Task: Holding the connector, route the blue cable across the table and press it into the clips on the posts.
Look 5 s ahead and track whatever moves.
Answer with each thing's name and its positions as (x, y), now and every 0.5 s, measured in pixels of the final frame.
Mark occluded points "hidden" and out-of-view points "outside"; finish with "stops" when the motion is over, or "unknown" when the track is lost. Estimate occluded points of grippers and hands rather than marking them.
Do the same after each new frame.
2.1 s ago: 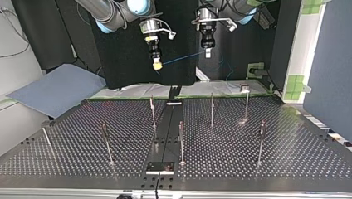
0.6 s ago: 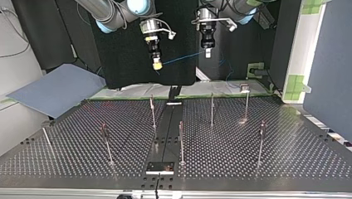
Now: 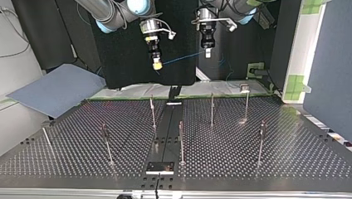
blue cable: (202, 53) (202, 53) (202, 53) (202, 53) (203, 52) (203, 51) (205, 51) (207, 48) (210, 50) (213, 53) (219, 55)
robot's left gripper: (208, 56) (208, 56) (208, 56) (208, 56) (208, 55) (209, 55) (209, 55) (209, 55) (219, 60) (225, 64) (232, 67)
robot's right gripper: (158, 66) (158, 66) (158, 66) (158, 66) (158, 66) (158, 66) (162, 65) (159, 55) (167, 61) (175, 76) (186, 86)

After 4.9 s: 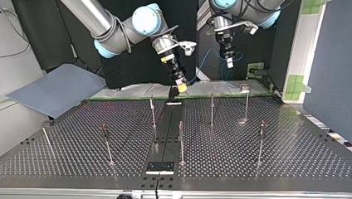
blue cable: (217, 54) (227, 57) (234, 66) (240, 75) (247, 86) (252, 99) (260, 108) (256, 110) (257, 119) stops
robot's left gripper: (230, 67) (243, 72) (263, 81) (269, 94) (279, 110) (284, 129) (306, 130) (297, 135) (299, 142) (292, 144) (297, 143)
robot's right gripper: (184, 86) (193, 85) (196, 93) (200, 101) (203, 111) (204, 124) (209, 121) (207, 124) (202, 131) (200, 133) (196, 134)

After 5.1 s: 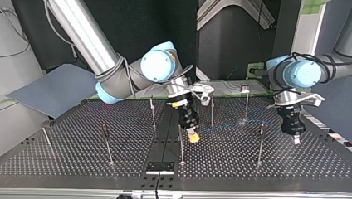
blue cable: (255, 120) (256, 120) (259, 121) (258, 120) (253, 113) (246, 107) (240, 105) (234, 103) (232, 102) (235, 102) (239, 103)
robot's left gripper: (297, 143) (302, 143) (304, 142) (304, 141) (297, 132) (276, 114) (254, 95) (246, 99) (241, 98) (237, 99) (244, 105)
robot's right gripper: (195, 134) (197, 134) (203, 131) (203, 131) (204, 130) (206, 129) (210, 128) (214, 127) (217, 126) (222, 124) (224, 122)

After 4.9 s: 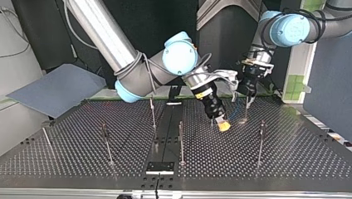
blue cable: (238, 102) (243, 104) (249, 108) (259, 112) (265, 116) (262, 117) (260, 119) (258, 121) stops
robot's left gripper: (242, 104) (246, 106) (261, 107) (277, 115) (290, 124) (281, 126) (279, 126) (282, 134) (282, 140) (289, 147) (292, 142)
robot's right gripper: (224, 122) (226, 121) (225, 122) (227, 126) (227, 127) (224, 127) (223, 126) (220, 128) (212, 132) (211, 133) (207, 134)

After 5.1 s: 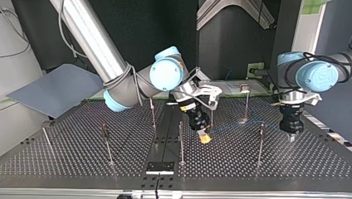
blue cable: (256, 121) (260, 121) (260, 121) (250, 116) (246, 112) (244, 110) (240, 109) (238, 105) (239, 102) (242, 102) (245, 103)
robot's left gripper: (293, 141) (306, 141) (304, 139) (276, 132) (272, 119) (258, 109) (252, 101) (245, 98) (243, 95) (241, 98) (245, 106)
robot's right gripper: (207, 134) (206, 135) (207, 136) (209, 135) (209, 135) (213, 137) (215, 136) (224, 131) (222, 126) (226, 123) (232, 120)

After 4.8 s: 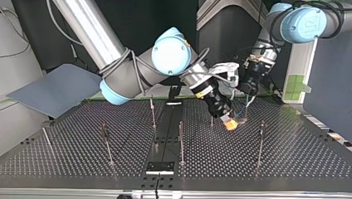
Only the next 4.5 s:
blue cable: (244, 103) (247, 104) (252, 109) (261, 113) (261, 117) (261, 123) (259, 122) (257, 122) (257, 128) (258, 128)
robot's left gripper: (241, 103) (250, 108) (261, 109) (281, 123) (281, 129) (283, 136) (282, 140) (280, 139) (282, 145) (288, 146)
robot's right gripper: (232, 120) (232, 120) (232, 120) (228, 119) (226, 122) (224, 128) (221, 129) (220, 129) (217, 132) (215, 136)

